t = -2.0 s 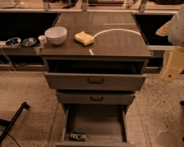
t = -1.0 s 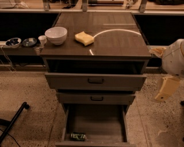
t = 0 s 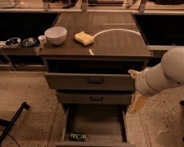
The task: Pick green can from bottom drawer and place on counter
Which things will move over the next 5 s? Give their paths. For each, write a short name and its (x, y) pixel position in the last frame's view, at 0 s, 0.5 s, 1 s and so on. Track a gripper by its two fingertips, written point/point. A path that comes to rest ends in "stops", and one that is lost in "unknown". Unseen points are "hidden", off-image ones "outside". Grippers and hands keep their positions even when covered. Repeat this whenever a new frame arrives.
robot gripper with yellow fingers: (129, 71)/(131, 112) (123, 83)/(127, 124) (123, 84)/(127, 125) (114, 91)/(119, 129) (106, 101)/(112, 136) (104, 102)/(108, 136) (100, 105)/(101, 136) (99, 107)/(101, 138) (98, 108)/(100, 139) (96, 109)/(98, 138) (95, 110)/(97, 138)

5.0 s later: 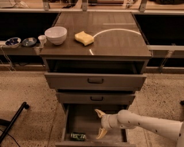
robot gripper with yellow fingers: (95, 110)/(97, 138) (95, 110)/(97, 138) (94, 111)/(96, 138) (91, 112)/(93, 137) (87, 113)/(89, 135) (86, 114)/(87, 132) (85, 116)/(86, 131) (84, 118)/(86, 132) (84, 121)/(86, 135) (85, 122)/(87, 138) (86, 119)/(88, 140)

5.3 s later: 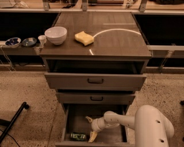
green can: (78, 137) (78, 136) (78, 136) (78, 136) (78, 136) (77, 133) stops
robot gripper with yellow fingers: (86, 117)/(89, 142) (86, 120)/(88, 141) (86, 123)/(87, 141) (85, 125)/(86, 140) (83, 125)/(84, 139) (81, 126)/(82, 139) (80, 127)/(81, 140) (78, 127)/(80, 140) (76, 128)/(78, 140) (75, 128)/(77, 139) (75, 128)/(77, 138)

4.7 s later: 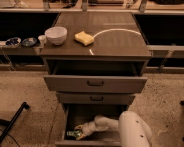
green can: (74, 134) (76, 132) (78, 131) (78, 133) (78, 132) (78, 131) (78, 129) (81, 125) (80, 119) (79, 103) (79, 95)
robot gripper with yellow fingers: (75, 129)/(76, 139) (76, 127)/(78, 138) (79, 125)/(80, 137) (78, 126)/(80, 139) (79, 125)/(81, 139) (78, 124)/(81, 137) (78, 123)/(81, 136) (80, 117)/(84, 131) (78, 111)/(84, 126) (78, 94)/(82, 111) (78, 86)/(83, 103)

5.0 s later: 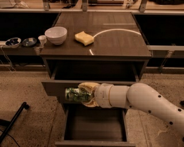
green can: (79, 95) (80, 73) (84, 47) (95, 37) (99, 35) (102, 31) (109, 28) (108, 31) (108, 35) stops
robot gripper with yellow fingers: (78, 86)/(83, 103) (79, 64)/(84, 82) (85, 37)/(89, 57) (97, 29)/(99, 48) (103, 28)/(102, 46) (106, 24)/(104, 41) (113, 23)/(108, 36) (112, 25)/(107, 38) (113, 31)/(107, 42) stops

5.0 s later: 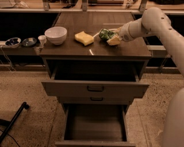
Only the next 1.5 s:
robot gripper with yellow fingers: (113, 31)/(108, 42) (115, 31)/(107, 44) (119, 28)/(106, 48) (118, 25)/(106, 48)

